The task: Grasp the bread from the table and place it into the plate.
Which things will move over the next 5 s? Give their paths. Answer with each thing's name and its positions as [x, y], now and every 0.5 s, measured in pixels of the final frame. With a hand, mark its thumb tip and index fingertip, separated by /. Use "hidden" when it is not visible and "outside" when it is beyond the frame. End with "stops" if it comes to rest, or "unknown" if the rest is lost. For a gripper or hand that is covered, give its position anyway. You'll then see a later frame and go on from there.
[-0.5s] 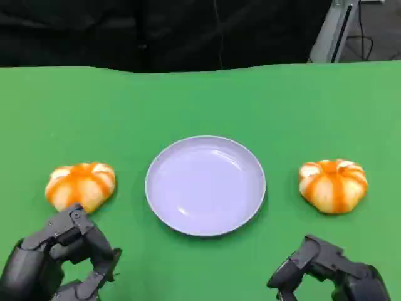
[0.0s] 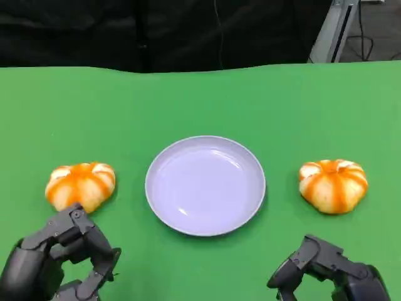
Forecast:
orange-striped bread: [80, 188] [80, 188] [80, 188] [80, 188] [80, 188] [80, 188] [91, 175] [117, 139] [175, 142] [194, 157] [202, 172]
left robot hand: [118, 250]/[113, 259] [115, 245]/[113, 214] [111, 239]/[113, 168] [102, 226]/[112, 147] [89, 211]/[105, 153] [86, 203]/[94, 166] [101, 192]/[104, 158] [128, 155]/[130, 123] [182, 162]/[190, 126] [191, 172]/[206, 127] [188, 181]/[208, 124]
right robot hand: [281, 292]/[269, 285] [280, 292]/[267, 286] [279, 293]/[265, 286] [279, 293]/[265, 286] [279, 295]/[266, 289] [279, 298]/[266, 293] stops

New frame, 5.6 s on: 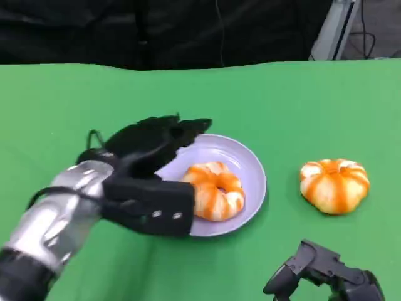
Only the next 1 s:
left robot hand: [184, 191]/[211, 122] [158, 199]/[174, 152] [114, 226]/[132, 216]

